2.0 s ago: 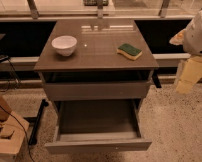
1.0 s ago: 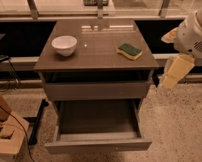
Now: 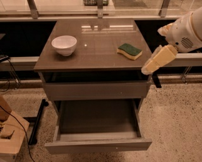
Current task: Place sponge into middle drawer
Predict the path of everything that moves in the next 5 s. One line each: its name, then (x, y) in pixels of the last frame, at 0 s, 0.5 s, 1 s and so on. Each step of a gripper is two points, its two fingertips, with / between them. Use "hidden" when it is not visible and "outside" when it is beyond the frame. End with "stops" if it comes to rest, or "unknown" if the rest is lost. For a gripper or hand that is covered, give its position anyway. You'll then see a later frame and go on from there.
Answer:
green and yellow sponge: (129, 52) (129, 52) (129, 52) (129, 52) (129, 52) (129, 52) (129, 52) (128, 52) (128, 52) (125, 48) (120, 46)
robot gripper: (144, 72)/(158, 31) (140, 62)/(156, 28) (135, 52)/(153, 25) (128, 51)/(149, 29) (122, 52)/(145, 33) (119, 53)/(142, 38) (116, 54)/(138, 42) (118, 54)/(133, 45) (120, 52)/(129, 45) (118, 47)/(127, 40) (113, 47)/(122, 37)

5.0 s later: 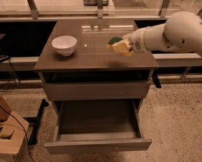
green and yellow sponge: (120, 46) (115, 53) (111, 61) (108, 70) (107, 82) (105, 94) (106, 99) (106, 101) (104, 107) (104, 114) (104, 121)
robot gripper: (113, 47)/(122, 37) (108, 54)/(117, 45) (103, 62)/(111, 52) (100, 72)/(107, 61) (100, 84)/(106, 74) (99, 97)/(105, 86) (100, 101)/(106, 91) (100, 103)/(106, 94) (99, 110)/(105, 100) (99, 116)/(106, 107) (99, 122)/(106, 114)

